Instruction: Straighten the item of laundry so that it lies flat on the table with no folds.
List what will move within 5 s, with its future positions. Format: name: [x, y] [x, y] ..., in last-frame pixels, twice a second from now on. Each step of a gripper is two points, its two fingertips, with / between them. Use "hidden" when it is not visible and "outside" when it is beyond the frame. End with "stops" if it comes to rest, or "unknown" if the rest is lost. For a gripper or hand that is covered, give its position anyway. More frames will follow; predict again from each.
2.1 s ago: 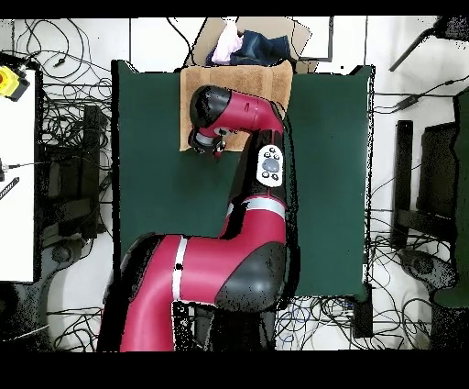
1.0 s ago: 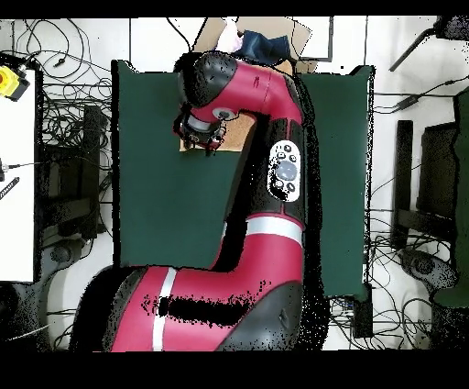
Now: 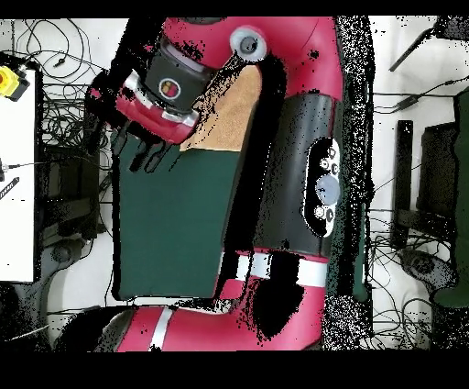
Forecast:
gripper: [119, 153]/[143, 165] [114, 141]/[138, 155] [170, 85]/[186, 96] [193, 39]/[209, 51] [194, 57]/[209, 68] [196, 63]/[211, 74] [206, 77]/[220, 87] [209, 92]/[221, 101] [210, 99]/[222, 108] [210, 97]/[222, 106] [210, 84]/[223, 93]

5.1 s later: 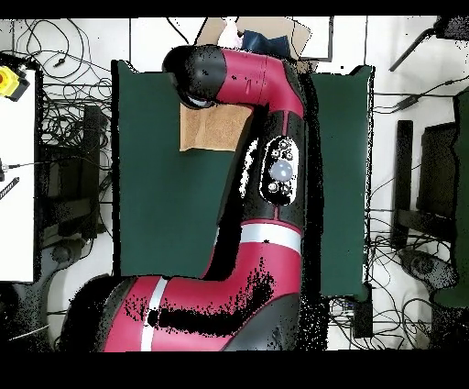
gripper: [211, 82]/[223, 91] [212, 84]/[224, 93] [213, 95]/[224, 103] [215, 93]/[226, 101] [214, 94]/[225, 101] [206, 99]/[217, 106] [173, 124]/[186, 133] [158, 116]/[171, 126] [162, 110]/[174, 119] [163, 118]/[175, 127] [164, 124]/[175, 132]

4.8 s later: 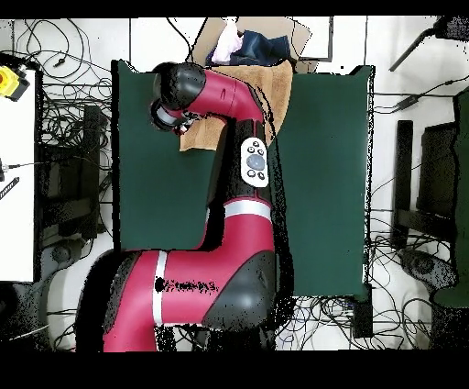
gripper: [164, 123]/[175, 132] [164, 122]/[175, 130] [164, 118]/[175, 126] [169, 116]/[181, 124] [175, 128]/[187, 135] [180, 124]/[193, 130] [184, 123]/[196, 129] [189, 122]/[201, 129] [191, 118]/[202, 124] [191, 111]/[202, 118] [186, 117]/[197, 124]

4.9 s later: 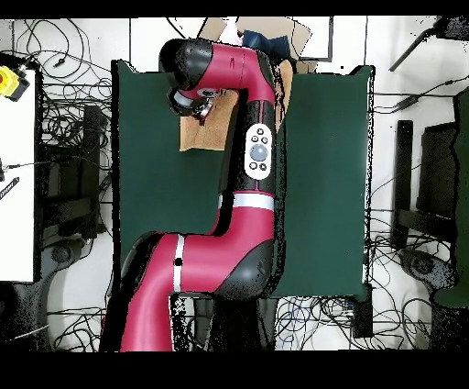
gripper: [187, 115]/[199, 121] [180, 129]/[192, 136] [181, 131]/[193, 138] [186, 136]/[198, 143] [194, 142]/[205, 148] [194, 142]/[205, 147] [199, 111]/[211, 116] [199, 87]/[212, 93] [200, 88]/[212, 93] [197, 103]/[209, 109] [193, 137]/[205, 143]

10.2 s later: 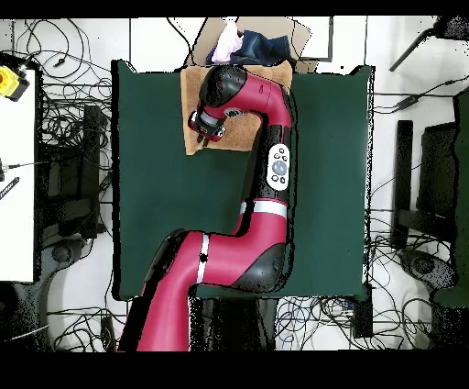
orange towel: [234, 107] [234, 107] [234, 107] [233, 108] [231, 109] [231, 109] [231, 111] [228, 120] [224, 137] [221, 146] [220, 147]
gripper: [200, 143]/[200, 143] [200, 143]/[200, 143] [200, 143]/[200, 143] [199, 145]/[199, 145] [201, 149]/[201, 149] [202, 148]/[202, 148] [204, 152]/[204, 152] [206, 166]/[206, 166] [201, 187]/[201, 187] [197, 193]/[197, 193] [195, 188]/[195, 188]

